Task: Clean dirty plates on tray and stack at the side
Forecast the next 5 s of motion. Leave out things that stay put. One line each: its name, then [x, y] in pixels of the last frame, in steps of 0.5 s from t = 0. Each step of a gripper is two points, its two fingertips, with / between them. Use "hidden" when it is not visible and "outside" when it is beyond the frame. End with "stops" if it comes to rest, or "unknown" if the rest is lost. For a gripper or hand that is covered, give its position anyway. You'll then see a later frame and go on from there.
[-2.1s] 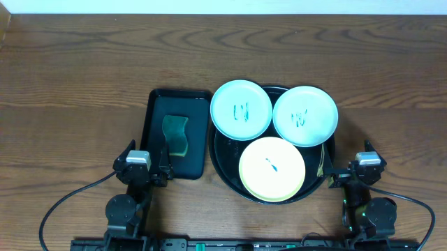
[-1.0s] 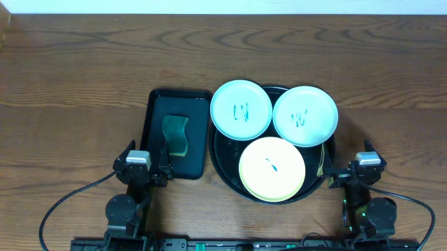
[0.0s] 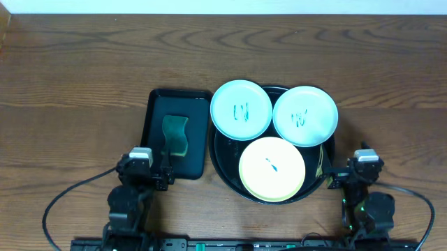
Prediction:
robot's left gripper: [142, 141]/[172, 145] [143, 134]/[173, 135] [148, 136]/[177, 137] [150, 113]/[180, 115] [166, 117]/[184, 117] [175, 126]/[190, 127] [174, 124]/[189, 124] [181, 126]/[183, 127] [176, 122]/[178, 122] [186, 136]/[187, 136] [183, 127]/[185, 127]
robot's right gripper: [323, 146]/[361, 144] [320, 142]/[357, 141] [310, 140]/[345, 140] [303, 141]/[336, 140] [303, 140]/[335, 139] [303, 139]/[335, 138] [303, 139]/[335, 138] [304, 139]/[334, 138] [305, 144]/[332, 144] [298, 154]/[317, 154] [293, 163]/[301, 163]

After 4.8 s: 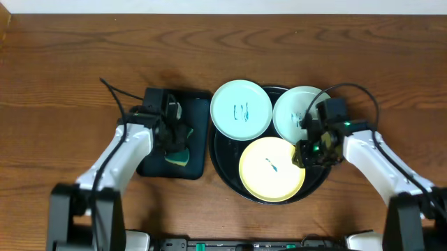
green and yellow sponge: [179, 144] [176, 141] [176, 141] [176, 141] [178, 115] [181, 106] [183, 107] [186, 120] [197, 138] [244, 152] [262, 157]
yellow plate: [272, 169] [267, 168] [261, 167] stops
robot's left gripper: [185, 135]/[187, 135] [182, 129]/[184, 129] [182, 130]/[184, 130] [182, 130]/[184, 130] [184, 104]/[185, 104] [180, 96]/[181, 96] [182, 97]/[183, 97] [190, 109]/[191, 109] [196, 116]/[198, 116] [256, 134]/[257, 135] [278, 162]/[279, 163]
robot's right gripper: [294, 161]/[305, 161] [297, 164]/[297, 164] [290, 165]/[290, 165] stops

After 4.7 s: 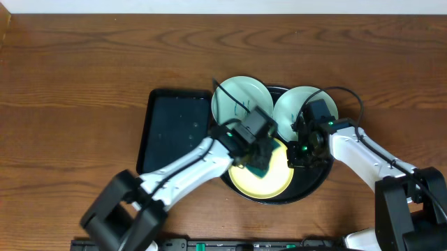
green and yellow sponge: [263, 158] [262, 157] [261, 156] [259, 156] [244, 144] [218, 133] [198, 129] [184, 129] [186, 135] stops
yellow plate: [261, 167] [260, 166] [260, 165] [260, 165] [259, 165] [259, 165] [261, 163] [266, 157] [280, 142] [281, 133] [277, 127]
light blue plate: [242, 106] [244, 105] [245, 104] [247, 102] [249, 101] stops
robot's left gripper: [272, 150]/[274, 151] [268, 159]/[270, 160] [261, 144]/[262, 145] [273, 164]/[275, 165] [253, 145]/[255, 145] [228, 122]/[229, 122] [193, 113]/[195, 112] [190, 117]/[192, 117] [181, 119]/[200, 120] [183, 114]/[200, 115] [190, 114]/[191, 114]
robot's right gripper: [290, 165]/[290, 165] [290, 165]/[290, 165] [290, 165]/[290, 165] [290, 166]/[290, 166] [289, 166]/[289, 166] [286, 166]/[295, 166] [290, 165]/[290, 165] [295, 156]/[295, 156] [317, 141]/[317, 141] [310, 127]/[310, 127] [308, 124]/[308, 124]

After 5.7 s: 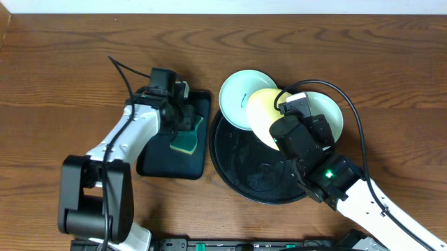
yellow plate: [275, 121] [276, 121] [276, 121] [276, 121] [276, 121] [287, 102] [349, 85] [393, 91] [401, 120] [393, 133] [387, 137]
robot's left gripper: [185, 111]/[201, 112] [193, 117]/[194, 117] [182, 119]/[200, 120] [187, 125]/[201, 126] [195, 127]/[197, 127] [186, 120]/[199, 121] [188, 123]/[202, 124] stops
robot's right gripper: [307, 114]/[307, 114] [308, 114]/[308, 114] [307, 113]/[307, 113] [307, 113]/[307, 113] [307, 113]/[307, 113] [321, 100]/[321, 100] [387, 97]/[387, 97] [424, 113]/[424, 113] [431, 143]/[431, 143] [414, 156]/[414, 156] [386, 120]/[396, 131]

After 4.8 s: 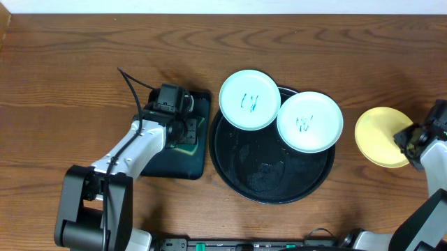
green and yellow sponge: [187, 135] [188, 135] [188, 135] [187, 136] [186, 137] [186, 137] [186, 137] [186, 137] [186, 137] [186, 137] [182, 124]
light blue plate: [309, 122] [309, 122] [309, 122] [309, 122] [309, 122] [309, 122] [309, 122] [309, 122] [309, 120] [296, 136] [280, 151]
robot's left gripper: [190, 124]/[203, 126] [195, 124]/[197, 124] [191, 124]/[202, 125] [194, 127]/[202, 128] [194, 127]/[195, 128] [193, 128]/[194, 128] [193, 128]/[194, 128] [193, 128]/[194, 128] [193, 128]/[194, 128] [193, 127]/[194, 128] [186, 114]/[187, 114]
robot's right gripper: [406, 141]/[413, 152] [353, 114]/[365, 121] [338, 117]/[352, 122] [338, 118]/[352, 122] [338, 119]/[350, 123] [335, 117]/[352, 122] [335, 117]/[346, 120] [336, 119]/[344, 121] [338, 122]/[338, 122] [329, 135]/[329, 135] [307, 148]/[307, 148]

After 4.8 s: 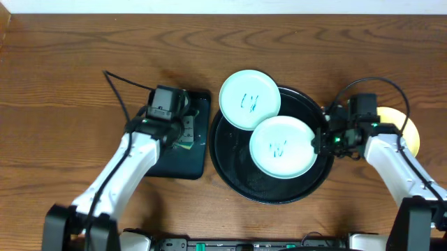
green and yellow sponge: [184, 129] [180, 116] [182, 114] [183, 113] [183, 112] [178, 117] [183, 129] [206, 129] [229, 135] [252, 141] [265, 144]
light blue plate: [283, 147] [275, 157] stops
robot's left gripper: [191, 119]/[193, 119] [183, 106]/[185, 106] [182, 105]/[183, 105] [180, 104]/[181, 104] [181, 104]/[182, 104] [177, 109]/[178, 109] [185, 121]/[187, 121] [224, 121]/[225, 121] [283, 143]/[284, 144] [276, 157]/[278, 157] [286, 140]/[287, 140]
robot's right gripper: [314, 143]/[314, 143] [304, 152]/[304, 152] [304, 152]/[304, 152] [304, 152]/[304, 152] [304, 152]/[304, 152] [304, 152]/[304, 152] [304, 151]/[304, 151] [304, 155]/[304, 155] [305, 158]/[305, 158] stops

